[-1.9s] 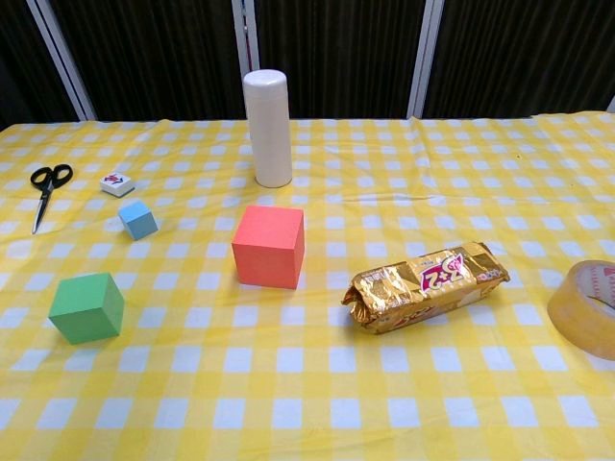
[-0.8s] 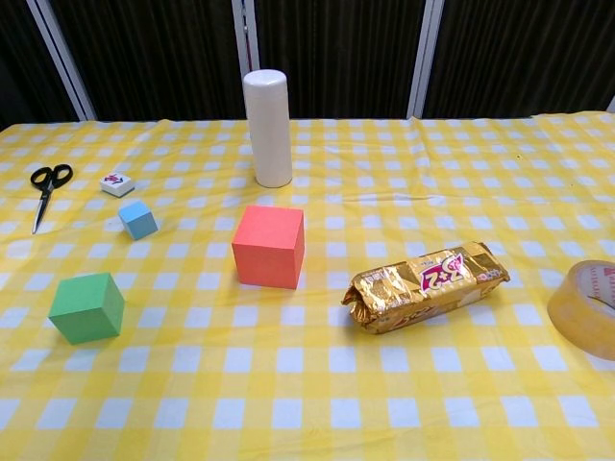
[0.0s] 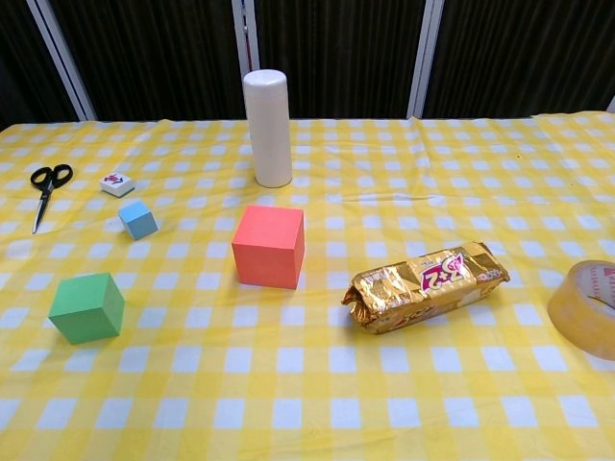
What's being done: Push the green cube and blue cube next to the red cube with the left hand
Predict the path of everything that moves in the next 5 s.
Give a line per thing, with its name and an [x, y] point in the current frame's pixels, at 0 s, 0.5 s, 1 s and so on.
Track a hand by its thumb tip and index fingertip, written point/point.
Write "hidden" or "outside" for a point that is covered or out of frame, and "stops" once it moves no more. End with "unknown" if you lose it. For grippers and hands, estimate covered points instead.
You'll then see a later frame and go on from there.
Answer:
green cube: [87, 308] [87, 308] [87, 308] [87, 308] [87, 308] [87, 307] [82, 301] [98, 296] [98, 295] [111, 288] [119, 285]
left robot hand: outside outside [19, 310]/[15, 223] [37, 328]/[38, 239] [61, 332]/[62, 246] [73, 329]/[72, 246] [54, 314]/[57, 233] [98, 319]/[117, 235] [79, 314]/[94, 246] [93, 307]/[109, 248] [100, 307]/[115, 251]

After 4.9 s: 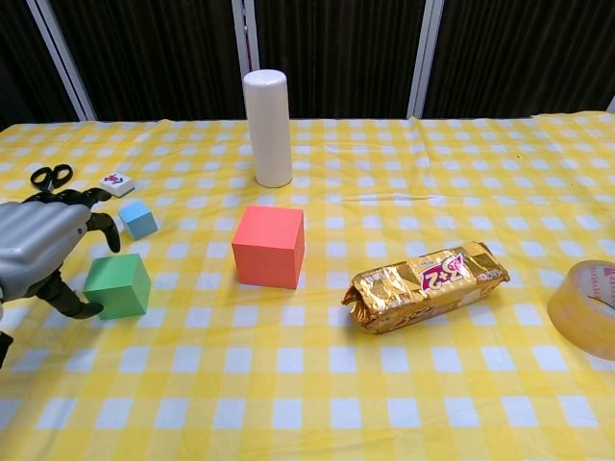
green cube: [117, 286] [123, 283] [126, 283] [127, 282] [127, 282] [127, 282] [127, 282] [127, 282] [127, 281] [125, 279] [128, 266]
left robot hand: [101, 307]/[116, 251] [99, 305]/[111, 252] [100, 309]/[112, 254] [98, 308]/[110, 250] [101, 315]/[110, 250] [93, 317]/[94, 252] [117, 314]/[117, 251] [120, 311]/[119, 250] [124, 309]/[123, 251] [122, 304]/[122, 251] [125, 291]/[124, 238]

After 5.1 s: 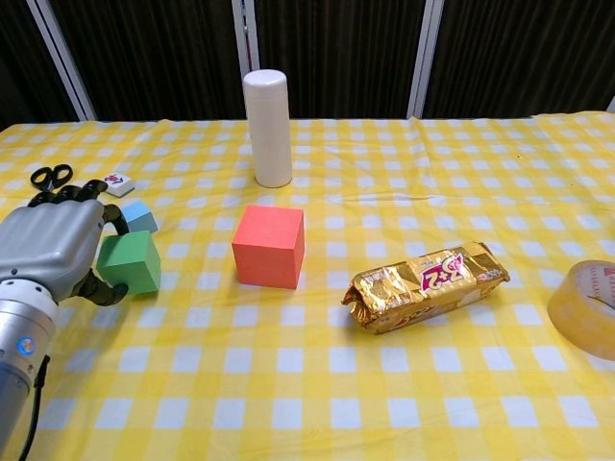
green cube: [129, 263] [141, 222] [172, 215] [198, 216] [219, 233] [229, 242] [230, 243] [234, 248] stops
left robot hand: [126, 288]/[125, 235] [136, 245]/[139, 193] [165, 236]/[173, 187] [190, 235]/[202, 188] [209, 253]/[223, 206] [216, 260]/[230, 212] [216, 260]/[231, 213] [221, 266]/[236, 219] [215, 266]/[231, 219] [218, 266]/[234, 219] [222, 267]/[237, 219]

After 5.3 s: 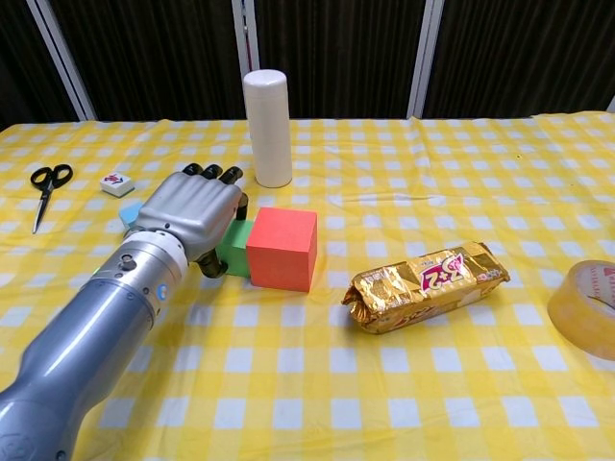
blue cube: [137, 221] [137, 221] hidden [138, 221] [138, 221] [138, 221] [138, 221] [138, 221] [134, 225] [127, 231] [127, 231]
left robot hand: [225, 268]/[240, 220] [225, 281]/[245, 218] [215, 270]/[237, 205] [147, 236]/[171, 172] [133, 233]/[159, 176] [117, 237]/[146, 185] [103, 247]/[139, 193] [105, 257]/[142, 200] [98, 260]/[134, 205] [87, 258]/[117, 209] [79, 256]/[108, 203]

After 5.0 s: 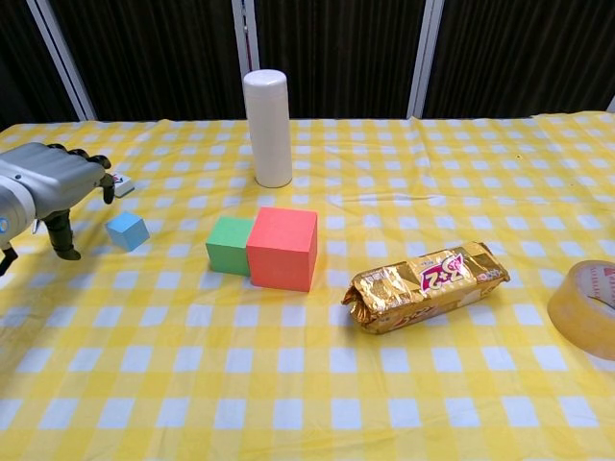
blue cube: [127, 231] [127, 231] [127, 231] [125, 232] [122, 234] [120, 236] [120, 237] [123, 235] [151, 231] [184, 228] [203, 230]
left robot hand: [79, 256]/[108, 203] [100, 249]/[127, 198] [125, 255]/[149, 208] [117, 257]/[136, 216] [110, 258]/[126, 218] [109, 255]/[124, 219] [110, 250]/[123, 220] [118, 244]/[129, 218] [146, 240]/[157, 214] [179, 236]/[190, 210] [198, 238]/[211, 212]

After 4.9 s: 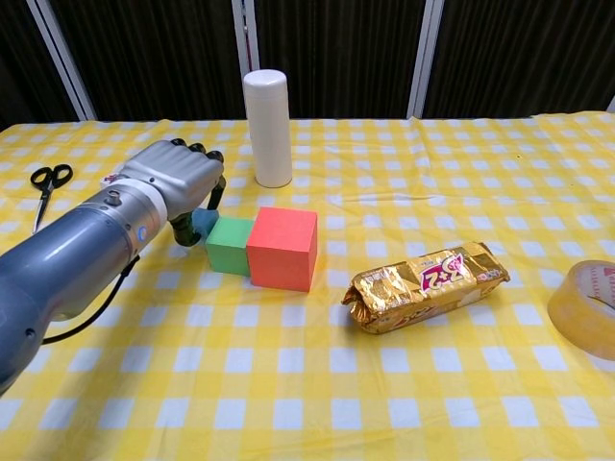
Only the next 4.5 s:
blue cube: [203, 228] [206, 237] [209, 240] [211, 239] [212, 242] stops
left robot hand: [198, 236]/[210, 210] [199, 246]/[212, 220] [202, 248]/[215, 221] [204, 248]/[217, 221] [205, 250]/[219, 223] [208, 256]/[222, 228] [206, 255]/[227, 222] [192, 245]/[220, 199] [114, 231]/[152, 157] [26, 227]/[68, 136]

